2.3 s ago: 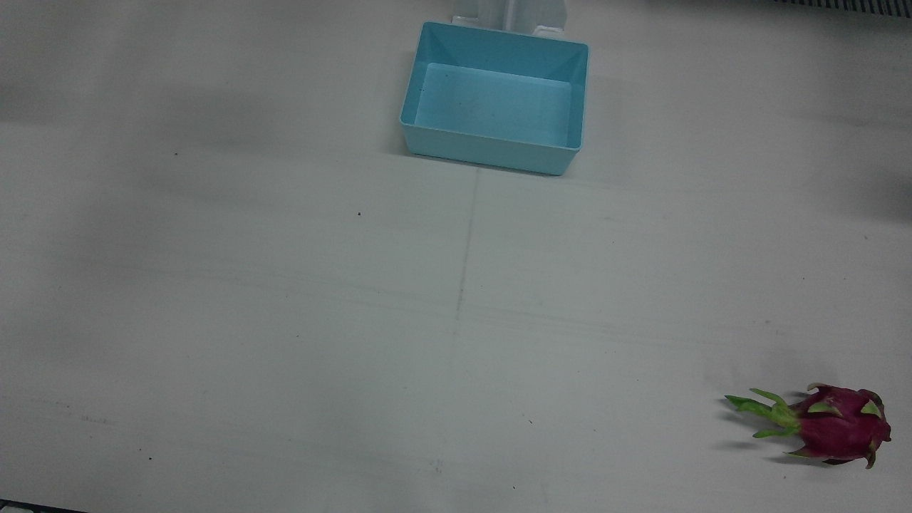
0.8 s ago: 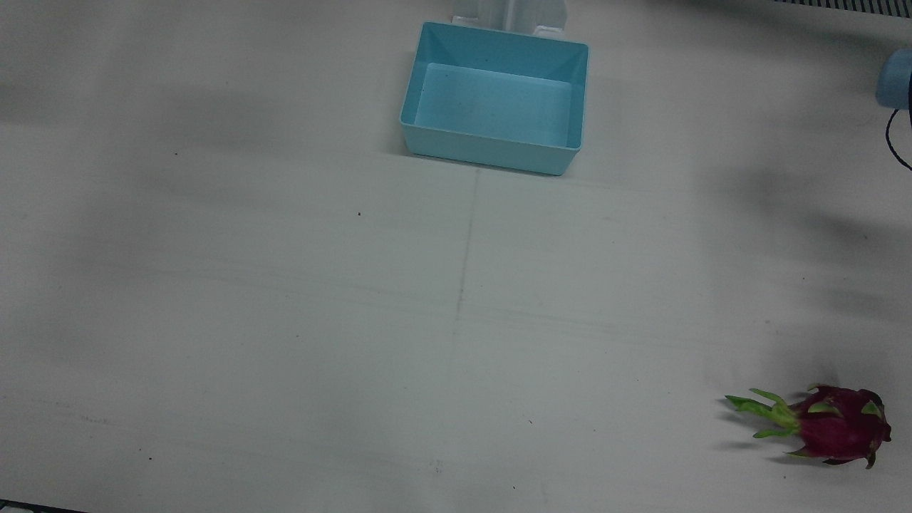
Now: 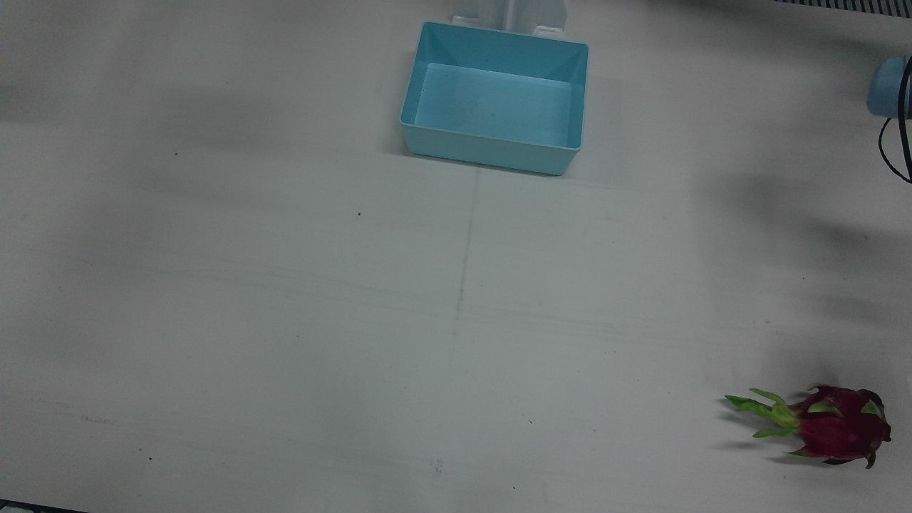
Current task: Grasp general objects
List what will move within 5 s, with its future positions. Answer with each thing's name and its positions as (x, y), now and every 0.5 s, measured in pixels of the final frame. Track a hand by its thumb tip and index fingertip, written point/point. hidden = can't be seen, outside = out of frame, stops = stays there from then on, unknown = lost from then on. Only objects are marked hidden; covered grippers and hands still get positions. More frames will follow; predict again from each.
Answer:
white five-fingered robot hand: outside outside outside outside outside (874, 386)/(891, 455) (846, 393)/(858, 455) (809, 402)/(813, 455) (794, 406)/(796, 452) (797, 406)/(801, 448) (800, 406)/(806, 444)

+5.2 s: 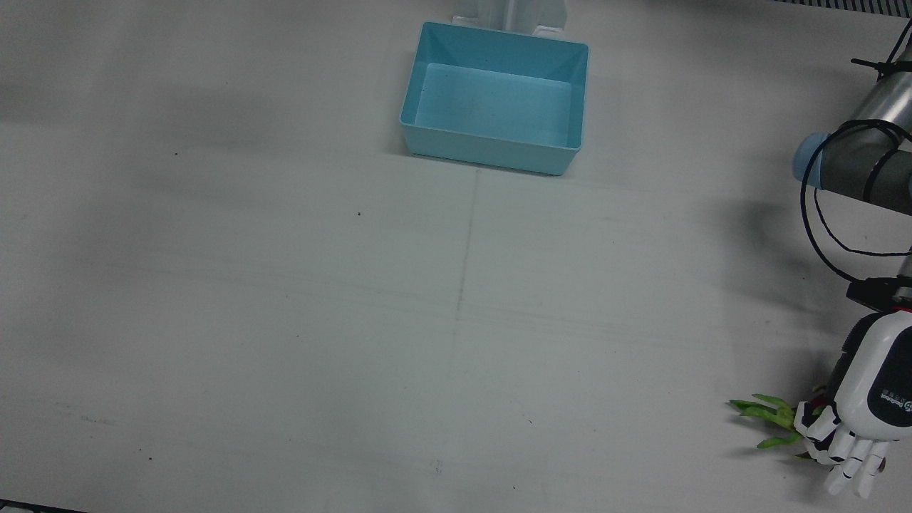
dragon fruit: (829, 425) (841, 411) (853, 397) (862, 390) (872, 383) (876, 374) (878, 368) stops
white five-fingered robot hand: (801, 406)/(808, 443) (813, 407)/(798, 454) (824, 407)/(789, 463) (831, 398)/(807, 440) (838, 389)/(825, 418) (833, 390)/(834, 416) (851, 390)/(864, 419) (873, 389)/(894, 426) (878, 389)/(898, 450) (879, 391)/(897, 459) (879, 394)/(894, 458)

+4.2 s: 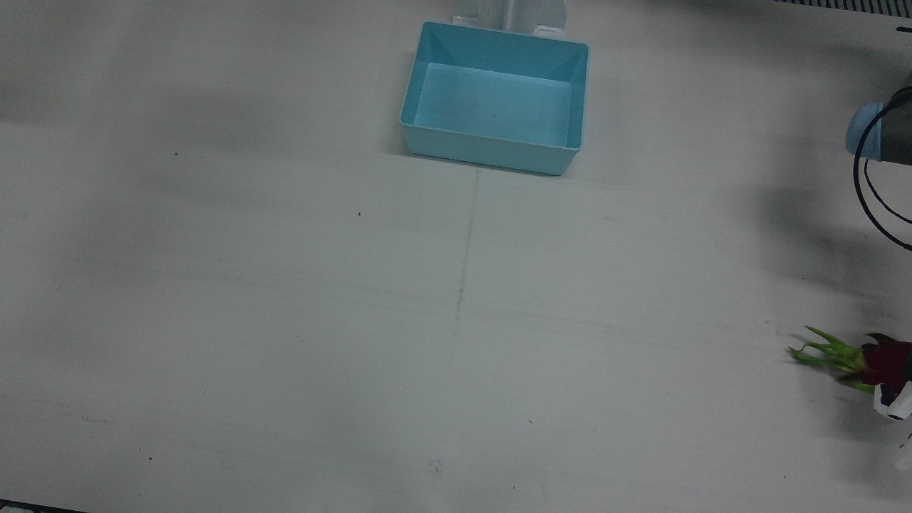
dragon fruit: (879, 365) (881, 365) (882, 366) (884, 366) (884, 367) (885, 367) (886, 366) (886, 365) (885, 363) (867, 346) (849, 328)
white five-fingered robot hand: (879, 389)/(899, 460) (879, 392)/(896, 459) (879, 395)/(893, 457) (879, 398)/(890, 455) (876, 401)/(888, 447) (874, 402)/(888, 439) (875, 393)/(894, 430) (879, 384)/(898, 422) (888, 372)/(895, 416) (875, 354)/(873, 400) (862, 336)/(851, 383)

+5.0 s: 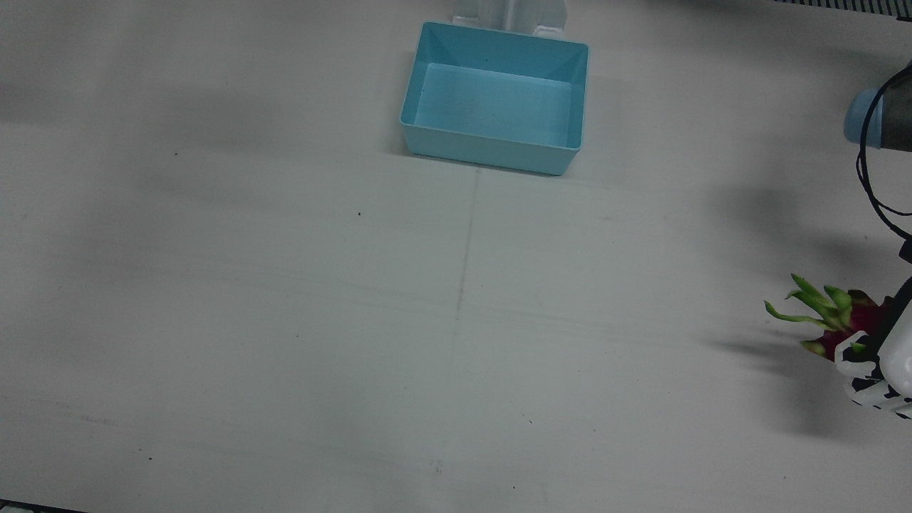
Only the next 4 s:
dragon fruit: (848, 326) (807, 237) (745, 150) (637, 67) (566, 27) (551, 50) (535, 74) (531, 89) (539, 96)
white five-fingered robot hand: (861, 335)/(849, 382) (811, 248)/(790, 290) (740, 160)/(712, 197) (624, 69)/(594, 100) (542, 13)/(514, 39) (513, 9)/(490, 32) (483, 6)/(467, 25) (520, 41)/(499, 62) (617, 111)/(581, 140)

